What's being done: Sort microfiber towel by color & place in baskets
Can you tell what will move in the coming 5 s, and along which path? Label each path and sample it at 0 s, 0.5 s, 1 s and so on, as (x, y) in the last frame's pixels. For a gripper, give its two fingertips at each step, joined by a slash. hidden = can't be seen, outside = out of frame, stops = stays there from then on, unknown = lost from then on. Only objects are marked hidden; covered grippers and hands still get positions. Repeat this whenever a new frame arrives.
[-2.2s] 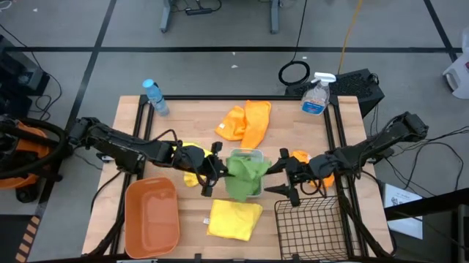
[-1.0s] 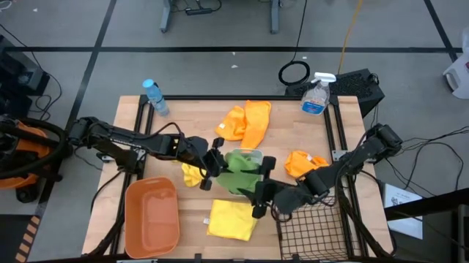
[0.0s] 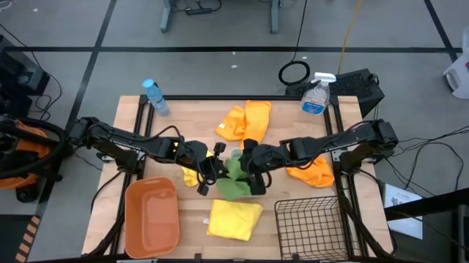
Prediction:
green towel: (235, 179) (236, 177) (243, 176) stops
robot's left gripper: (233, 176)/(233, 177) (234, 170)/(233, 173) (231, 160)/(230, 176) (224, 164)/(224, 180) (224, 163)/(225, 178) (225, 164)/(226, 179) (225, 164)/(226, 179) (237, 167)/(236, 182) (238, 163)/(237, 173) (243, 165)/(243, 170) (232, 165)/(232, 169)
robot's right gripper: (236, 180)/(234, 165) (239, 177)/(239, 176) (251, 176)/(251, 175) (245, 174)/(245, 174) (247, 173)/(247, 173) (250, 174)/(252, 168) (253, 174)/(256, 163) (247, 178)/(250, 167) (249, 186)/(250, 174) (245, 175)/(245, 174) (245, 173)/(245, 173)

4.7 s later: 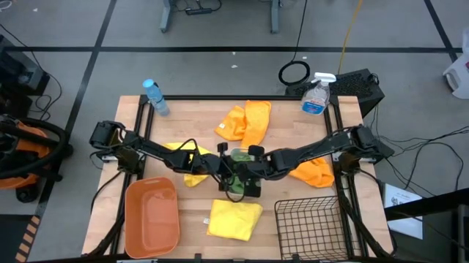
robot's left gripper: (243, 165)/(243, 169) (222, 165)/(223, 169) (220, 171)/(220, 175) (219, 171)/(219, 175) (218, 171)/(218, 175) (218, 171)/(218, 175) (218, 171)/(218, 175) (217, 170)/(217, 174) (215, 167)/(215, 171) (205, 165)/(206, 175) (204, 160)/(206, 172)
robot's right gripper: (244, 172)/(244, 172) (245, 174)/(245, 173) (245, 172)/(245, 172) (247, 172)/(247, 169) (245, 171)/(245, 170) (248, 171)/(248, 164) (256, 174)/(258, 161) (251, 168)/(251, 167) (250, 165)/(251, 161) (251, 174)/(252, 168) (247, 190)/(248, 183)

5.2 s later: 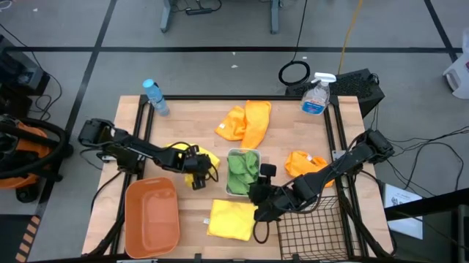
crumpled yellow towel: (193, 163) (198, 161) (202, 159) (203, 170) (201, 181) (202, 183) (203, 183) (202, 188) (213, 193) (219, 198) (223, 202)
robot's left gripper: (206, 164)/(207, 173) (205, 167)/(205, 168) (206, 154)/(206, 154) (204, 170)/(204, 171) (203, 178)/(202, 179) (203, 175)/(202, 176) (204, 184)/(204, 185) (204, 186)/(204, 187) (214, 190)/(214, 191) (224, 197)/(224, 197) (225, 202)/(224, 203)
robot's right gripper: (248, 191)/(249, 184) (248, 193)/(250, 186) (240, 197)/(241, 190) (226, 182)/(228, 173) (209, 197)/(209, 181) (216, 203)/(215, 195) (227, 190)/(227, 182) (226, 188)/(228, 178) (217, 204)/(217, 195) (224, 212)/(224, 206) (230, 206)/(231, 199)

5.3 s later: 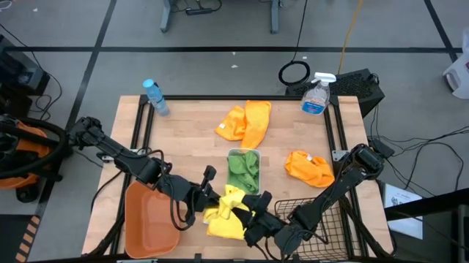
crumpled yellow towel: (226, 205) (226, 207) (224, 207) (233, 208) (258, 212) (283, 216) (297, 228) (298, 235) (300, 235) stops
folded yellow towel: (234, 220) (234, 220) (234, 220) (234, 220) (234, 220) (234, 220) (234, 220) (234, 220) (236, 220) (238, 224) (239, 229)
robot's left gripper: (225, 204)/(224, 204) (223, 210)/(222, 211) (222, 211)/(222, 212) (222, 193)/(218, 205) (219, 184)/(215, 201) (214, 190)/(210, 208) (224, 205)/(220, 221) (236, 219)/(231, 235) (241, 221)/(236, 236) (242, 219)/(239, 230) (238, 229)/(237, 230)
robot's right gripper: (231, 205)/(235, 194) (227, 204)/(231, 191) (227, 202)/(228, 196) (232, 199)/(232, 199) (255, 203)/(256, 202) (292, 200)/(292, 200) (308, 222)/(308, 219) (313, 240)/(314, 226) (309, 244)/(311, 231) (296, 243)/(296, 231) (283, 242)/(282, 228)

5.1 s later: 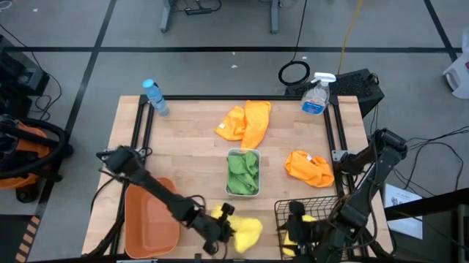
folded yellow towel: (240, 229) (239, 229) (235, 231) (236, 233) (265, 232) (295, 230) (310, 228) (316, 230) (317, 231) stops
robot's left gripper: (237, 233)/(236, 234) (234, 232)/(234, 232) (238, 232)/(237, 233) (237, 232)/(237, 233) (235, 220)/(230, 236) (235, 213)/(231, 230) (235, 212)/(231, 229) (234, 211)/(230, 228) stops
robot's right gripper: (280, 245)/(278, 231) (251, 245)/(249, 230) (235, 240)/(231, 222) (230, 231)/(230, 230) (259, 229)/(259, 228) (311, 236)/(311, 235) (323, 231)/(325, 225) (327, 247)/(334, 231) (324, 242)/(329, 233) (321, 245)/(324, 239) (309, 203)/(318, 193)

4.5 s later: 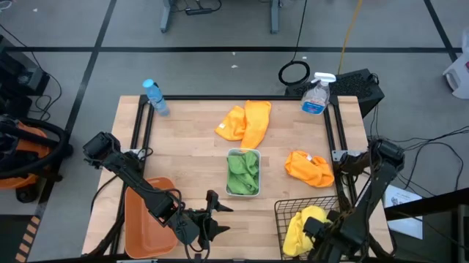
crumpled orange towel: (309, 169) (309, 169) (309, 169) (309, 169) (308, 169) (298, 165) (273, 160) (256, 172) (252, 199) (253, 196) (251, 195)
robot's left gripper: (234, 211)/(230, 228) (231, 210)/(227, 226) (229, 210)/(225, 225) (228, 209)/(224, 225) (230, 207)/(226, 223) (230, 207)/(226, 223) (238, 198)/(237, 215) (240, 187)/(243, 204) (247, 195)/(247, 215) (251, 189)/(251, 209) (253, 198)/(253, 201)
robot's right gripper: (321, 245)/(324, 239) (309, 203)/(318, 193) (295, 164)/(301, 152) (300, 173)/(308, 161) (308, 178)/(316, 169) (301, 170)/(302, 169) (270, 167)/(270, 166) (254, 177)/(254, 177) (252, 202)/(252, 201) stops

